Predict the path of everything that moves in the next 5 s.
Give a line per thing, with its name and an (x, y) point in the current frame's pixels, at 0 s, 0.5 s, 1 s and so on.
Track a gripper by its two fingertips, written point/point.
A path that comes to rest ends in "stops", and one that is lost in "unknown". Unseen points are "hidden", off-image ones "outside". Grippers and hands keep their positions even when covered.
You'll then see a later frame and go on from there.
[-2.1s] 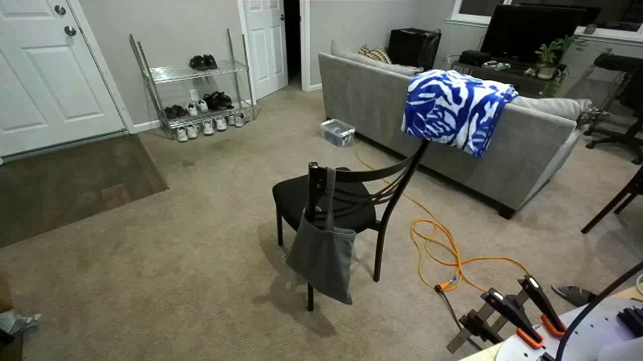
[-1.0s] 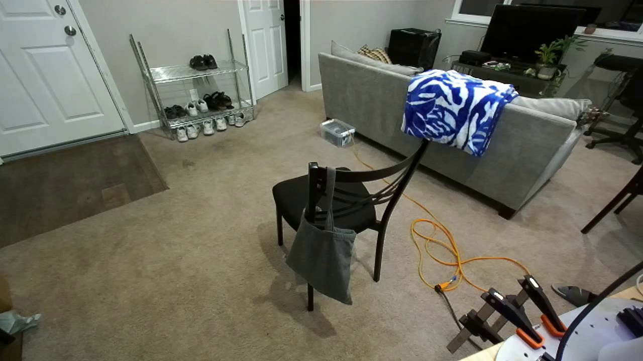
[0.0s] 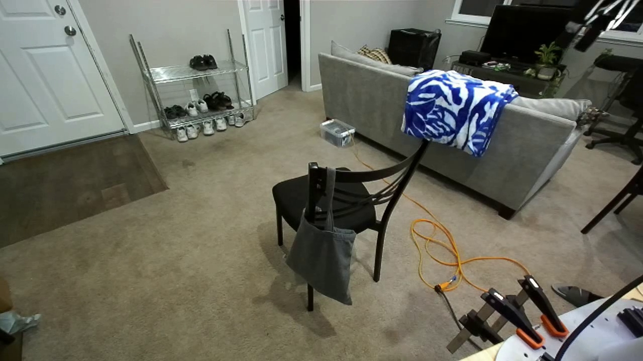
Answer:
gripper: (581, 50)/(561, 47) (477, 79)/(466, 80) (428, 90)/(424, 96) (425, 95)/(425, 104) (425, 95)/(426, 103) (412, 97)/(413, 107) (368, 114)/(371, 124) (349, 127)/(354, 137) (338, 139)/(344, 152) (331, 141)/(335, 155) (329, 141)/(333, 156)

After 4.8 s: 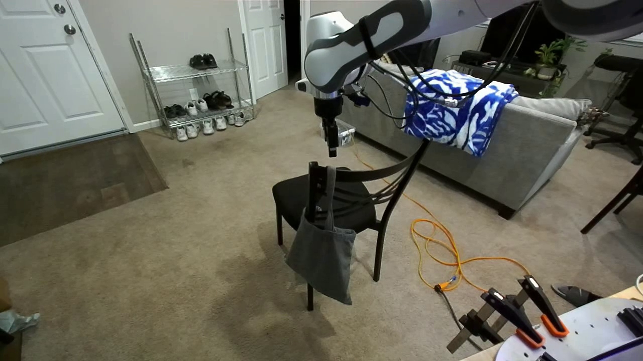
gripper: (329, 141)/(333, 156) (329, 141)/(333, 156) (312, 153)/(316, 169) (308, 152)/(309, 169) (317, 165)/(320, 182) (327, 162)/(329, 179) (326, 152)/(329, 171) (333, 160)/(337, 178) (338, 161)/(341, 179) (330, 158)/(332, 175) (321, 157)/(323, 174)

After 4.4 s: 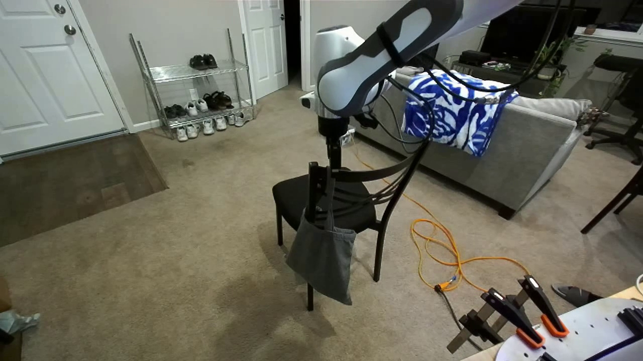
gripper: (332, 159)/(335, 176) (322, 157)/(324, 174) (316, 157)/(318, 175) (316, 158)/(318, 175) (328, 157)/(332, 173) (336, 166)/(339, 182) (332, 162)/(334, 179) (334, 162)/(336, 178) (336, 164)/(338, 180) (333, 165)/(335, 182) (330, 164)/(333, 180)

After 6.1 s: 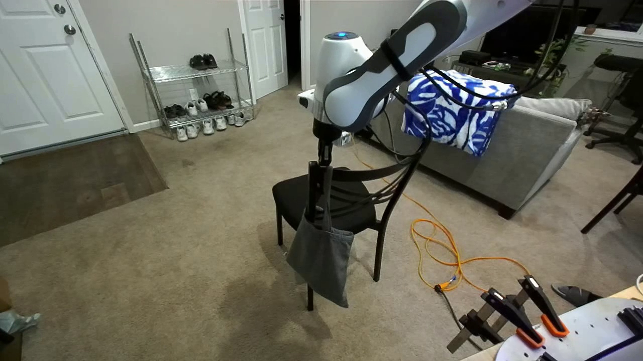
gripper: (321, 168)/(321, 170) (313, 137)/(313, 140) (312, 117)/(311, 127) (325, 143)/(321, 163) (343, 156)/(339, 178) (343, 164)/(341, 184) (337, 160)/(335, 180) (334, 163)/(333, 182) (330, 164)/(329, 181) (323, 163)/(323, 170) (320, 158)/(320, 163)

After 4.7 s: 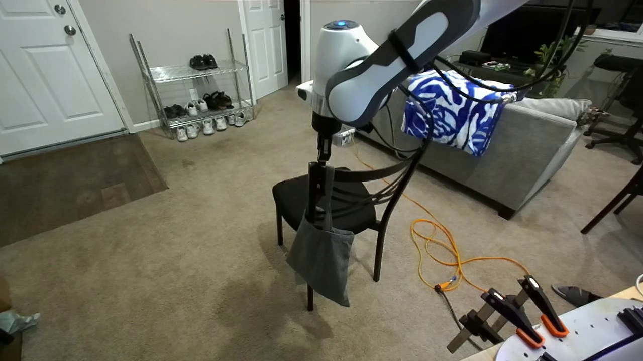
gripper: (321, 160)/(321, 165) (320, 156)/(320, 165) (323, 154)/(323, 172) (328, 159)/(328, 178) (331, 168)/(331, 176) (329, 167)/(329, 170) (325, 162)/(325, 165) (315, 141)/(315, 145) (322, 147)/(322, 150) (334, 160)/(333, 173) (334, 159)/(334, 179)

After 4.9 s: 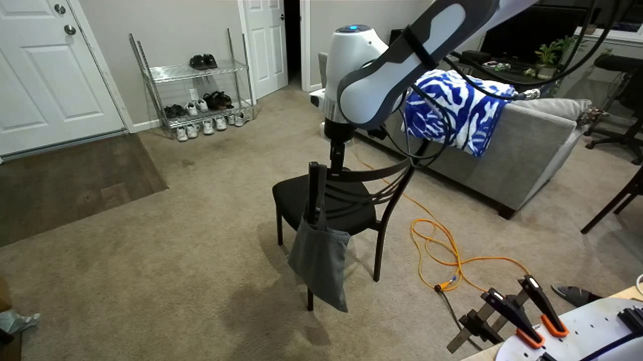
gripper: (334, 159)/(334, 179) (332, 160)/(330, 180) (326, 156)/(324, 175) (322, 161)/(320, 173) (319, 167)/(319, 174) (320, 167)/(319, 174) (319, 158)/(317, 171) (316, 154)/(312, 175) (320, 163)/(315, 183) (329, 160)/(325, 179) (333, 160)/(328, 179)

